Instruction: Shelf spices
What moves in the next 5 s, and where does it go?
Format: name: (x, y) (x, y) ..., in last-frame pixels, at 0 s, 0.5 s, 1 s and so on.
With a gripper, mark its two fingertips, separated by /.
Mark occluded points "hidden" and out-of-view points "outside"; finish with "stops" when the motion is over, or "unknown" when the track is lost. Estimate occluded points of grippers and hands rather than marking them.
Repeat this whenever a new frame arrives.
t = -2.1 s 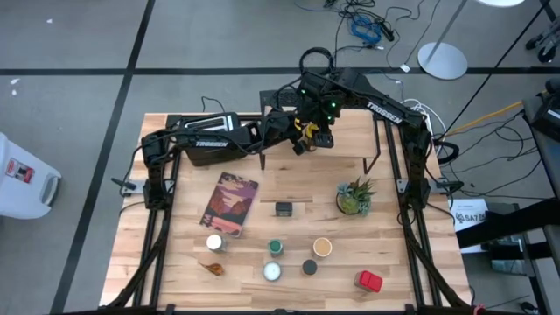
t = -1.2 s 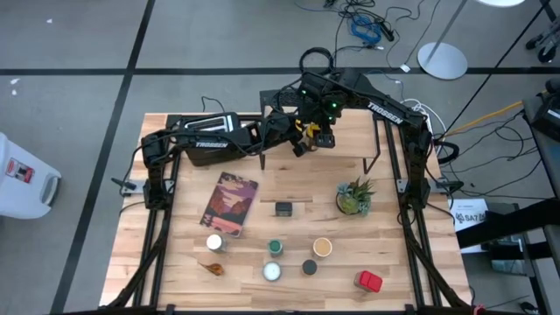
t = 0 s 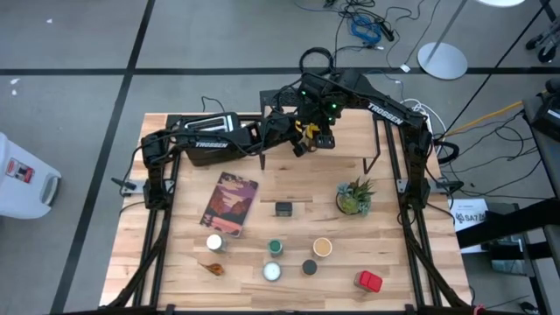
robot's right gripper: (314, 139)/(313, 127) (314, 140)/(313, 126) (314, 139)/(313, 125) (314, 139)/(313, 125) (314, 139)/(313, 125) (314, 139)/(313, 125) (313, 139)/(312, 124) (313, 138)/(312, 122) (311, 135)/(310, 119) (312, 134)/(311, 118) (314, 123)/(315, 105)

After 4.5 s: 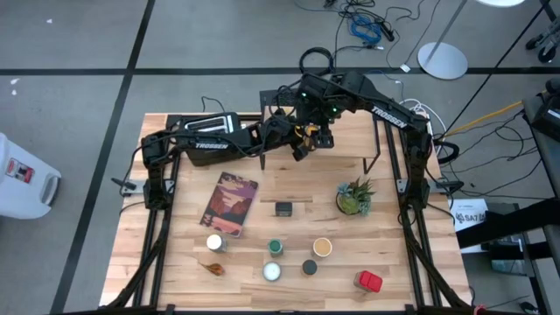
yellow jar lid: (312, 129) hidden hidden (289, 197) (293, 194) (296, 192) (296, 192) (296, 192) hidden hidden hidden
robot's left gripper: (305, 127)/(308, 132) (301, 121)/(304, 127) (279, 127)/(282, 132) (266, 143)/(269, 149) (269, 165)/(271, 171) (272, 166)/(274, 171) stops
robot's right gripper: (312, 134)/(311, 118) (314, 123)/(315, 105) (317, 125)/(319, 106) (322, 138)/(322, 118) (321, 174)/(317, 155) (308, 188)/(305, 175) (299, 195)/(296, 183) (304, 195)/(300, 183) (302, 204)/(297, 193) (302, 200)/(299, 195) (301, 199)/(301, 199)

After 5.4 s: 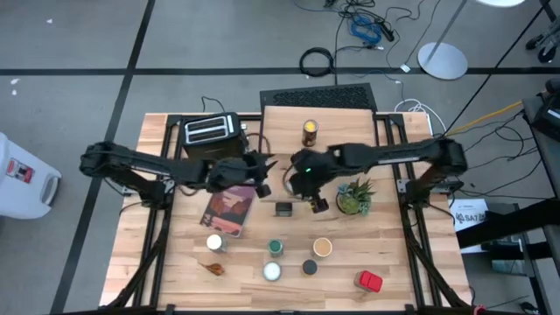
yellow jar lid: (290, 186) (290, 174) (288, 158) (287, 158) (287, 158) (286, 157) (286, 157) (286, 158) (286, 155) (286, 133) (289, 110)
robot's left gripper: (275, 155)/(277, 161) (283, 160)/(283, 166) (286, 152)/(288, 160) (281, 139)/(289, 156) (288, 148)/(296, 165) (289, 148)/(295, 163) (288, 146)/(294, 159) (288, 147)/(293, 158) (287, 146)/(291, 157) (288, 122)/(292, 137) (298, 97)/(299, 113)
robot's right gripper: (294, 193)/(294, 193) (299, 180)/(299, 180) (292, 167)/(292, 167) (291, 165)/(291, 165) (290, 162)/(290, 162) (288, 164)/(288, 164) (288, 164)/(288, 164) (288, 165)/(288, 164) (293, 163)/(292, 158) (311, 143)/(313, 137) (320, 131)/(323, 126)

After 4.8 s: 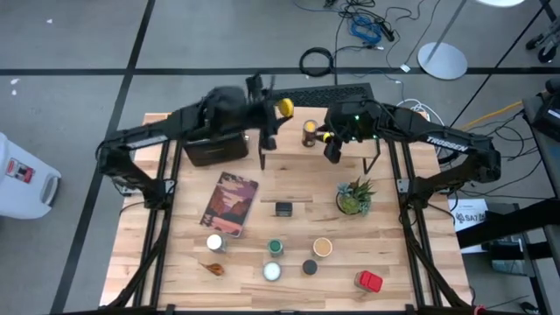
orange spice jar: (310, 133) (310, 133) (306, 134) (300, 136) (298, 137) (298, 137) (291, 134) (285, 131) stops
yellow jar lid: (285, 108) (295, 113) (293, 116) (283, 119) (279, 122) (279, 123) (278, 125) (281, 125) (279, 117) (281, 103) (278, 114)
robot's left gripper: (289, 97)/(292, 113) (302, 106)/(301, 120) (293, 112)/(291, 125) (286, 115)/(284, 129) (282, 118)/(280, 131) (282, 119)/(280, 132) (281, 122)/(279, 135) (282, 122)/(280, 135) (281, 110)/(280, 124) (283, 100)/(283, 114) (280, 110)/(279, 123)
robot's right gripper: (314, 136)/(316, 130) (327, 133)/(330, 128) (320, 130)/(324, 126) (305, 134)/(309, 130) (312, 134)/(315, 130) (308, 151)/(309, 146) (295, 147)/(295, 142) (288, 143)/(288, 140) stops

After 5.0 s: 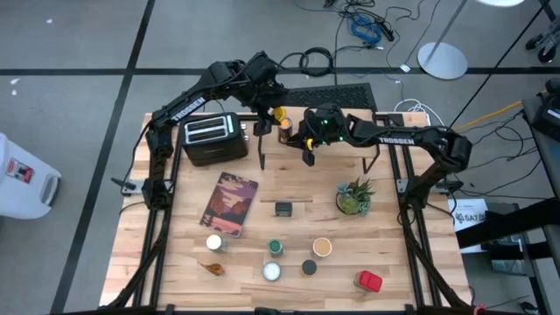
yellow jar lid: (278, 114) (277, 114) (276, 114) (274, 115) (273, 116) (271, 117) (271, 119) (273, 121) (274, 123) (276, 127) (277, 135)
robot's left gripper: (280, 110)/(279, 123) (279, 110)/(279, 123) (279, 111)/(278, 124) (277, 111)/(276, 124) (272, 114)/(272, 127) (269, 117)/(269, 129) (272, 115)/(271, 128) (275, 123)/(274, 136) (276, 119)/(274, 132) (277, 124)/(274, 136) (279, 133)/(276, 145)
robot's right gripper: (287, 144)/(287, 141) (288, 155)/(288, 152) (300, 134)/(301, 131) (289, 126)/(290, 124) (281, 130)/(282, 127) (280, 128)/(281, 126) (286, 122)/(287, 120) (299, 122)/(300, 118) (294, 138)/(295, 129) (288, 134)/(289, 126) (286, 145)/(285, 138)

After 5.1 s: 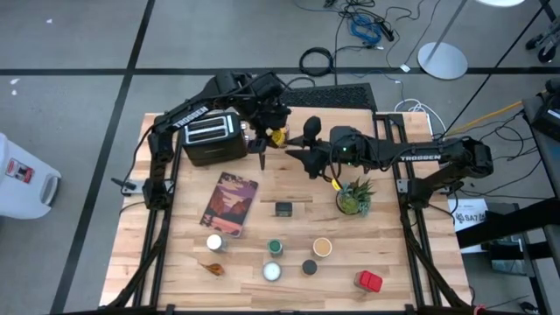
yellow jar lid: (277, 136) (278, 146) (281, 151) (282, 154) (283, 151) (287, 147) (290, 145) (296, 140) (306, 132) (310, 132) (316, 137)
robot's left gripper: (280, 135)/(276, 148) (281, 142)/(277, 155) (284, 149)/(279, 161) (287, 150)/(282, 162) (289, 147)/(284, 160) (291, 141)/(286, 154) (293, 138)/(289, 152) (294, 134)/(289, 152) (277, 107)/(277, 128) (275, 125)/(272, 147) (275, 130)/(271, 152)
robot's right gripper: (285, 149)/(285, 142) (286, 150)/(285, 143) (284, 155)/(283, 148) (282, 152)/(282, 151) (285, 147)/(285, 147) (291, 140)/(291, 140) (294, 138)/(294, 138) (297, 135)/(297, 135) (311, 125)/(311, 125) (315, 125)/(315, 125) (319, 132)/(319, 132)

